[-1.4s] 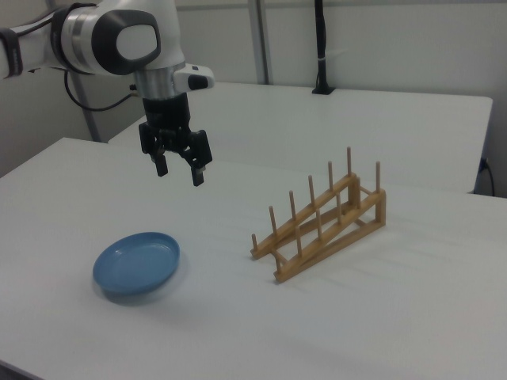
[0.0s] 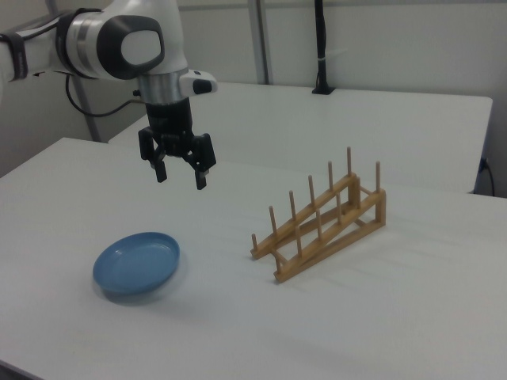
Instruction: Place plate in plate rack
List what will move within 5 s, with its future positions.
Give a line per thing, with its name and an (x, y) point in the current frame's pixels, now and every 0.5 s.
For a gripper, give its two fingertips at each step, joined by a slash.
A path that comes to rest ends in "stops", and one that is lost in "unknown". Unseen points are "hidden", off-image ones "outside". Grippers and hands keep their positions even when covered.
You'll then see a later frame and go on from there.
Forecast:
blue plate: (136, 264) (136, 264) (136, 264) (135, 264) (134, 263) (139, 254) (171, 210) (219, 165) (275, 123) (309, 124) (331, 132)
gripper: (202, 188)/(166, 182) (216, 223)/(180, 218) (203, 249)/(184, 248) (188, 256)/(170, 256) (181, 260)/(174, 260) (180, 255)/(176, 255) (198, 202)/(196, 202) (256, 153)/(254, 153) (306, 115)/(304, 115) (347, 124)/(345, 124) (360, 128)/(358, 129)

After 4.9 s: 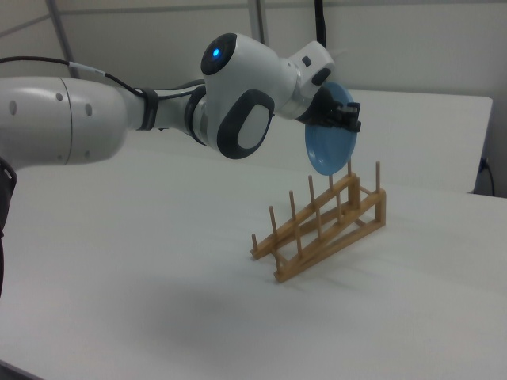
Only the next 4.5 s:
blue plate: (331, 129) (332, 137) (333, 146) (336, 148) (338, 152) (338, 162) (338, 171) stops
gripper: (359, 128)/(356, 128) (362, 134)/(360, 134) (362, 134)/(360, 135) (365, 136)/(363, 137) (367, 136)/(365, 137) (366, 146)/(364, 146) (366, 160)/(362, 162) (378, 156)/(348, 168) (364, 132)/(328, 134) (301, 126)/(268, 113)

